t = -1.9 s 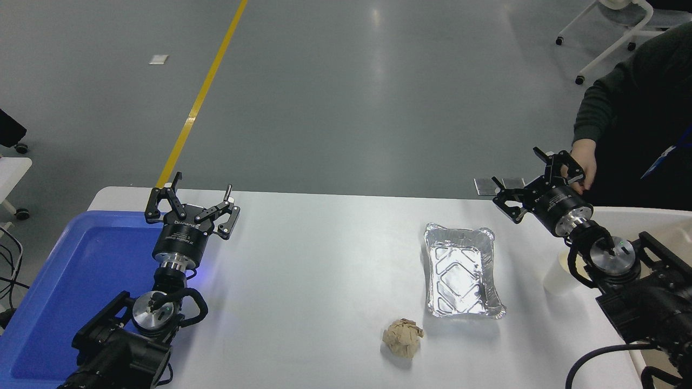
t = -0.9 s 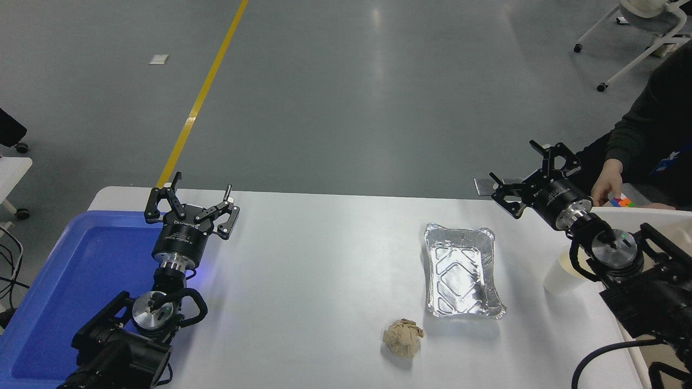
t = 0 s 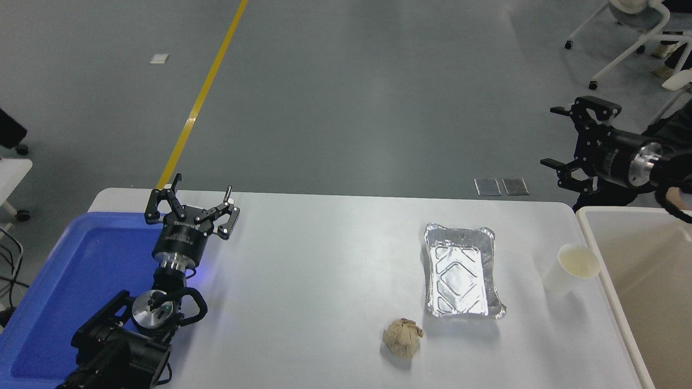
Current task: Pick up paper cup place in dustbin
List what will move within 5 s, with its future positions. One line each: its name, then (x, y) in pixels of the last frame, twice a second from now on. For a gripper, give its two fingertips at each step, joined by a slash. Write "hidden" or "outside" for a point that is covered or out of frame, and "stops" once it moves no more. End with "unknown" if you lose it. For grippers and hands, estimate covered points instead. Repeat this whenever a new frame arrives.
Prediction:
right gripper: (542, 162)/(551, 109) (572, 151)/(546, 109) (593, 165)/(535, 147) (616, 187)/(554, 176) (645, 205)/(586, 200) (664, 226)/(600, 227) (634, 242)/(575, 240) (614, 257)/(565, 253) (597, 267)/(561, 261) (583, 271)/(569, 262) (580, 271)/(573, 262)

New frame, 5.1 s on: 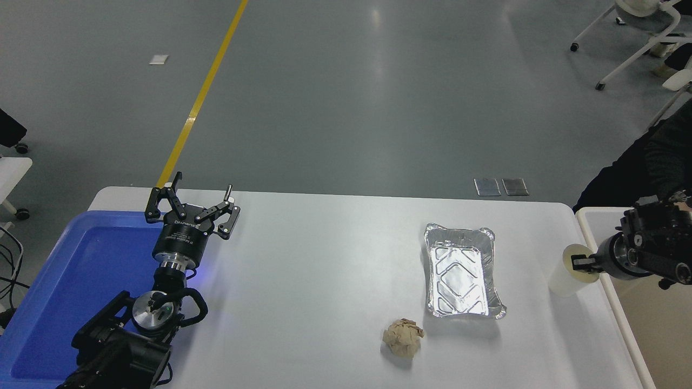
white paper cup: (573, 269) (575, 256) (603, 206) (636, 163) (677, 131) hidden hidden (687, 267) (676, 294) hidden hidden
right gripper: (581, 271)/(573, 263) (584, 253)/(576, 242) (626, 205)/(618, 197) (664, 162)/(656, 156) outside outside outside outside (690, 291)/(685, 284) (688, 270)/(677, 266) (654, 191)/(632, 183)

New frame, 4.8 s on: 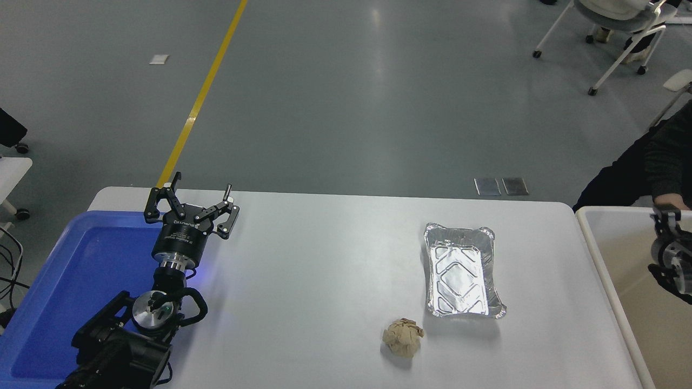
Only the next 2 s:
right gripper: (677, 212)/(654, 211) (617, 155)/(594, 137) (580, 164)/(544, 154) (540, 208)/(486, 201) (509, 241)/(448, 230)

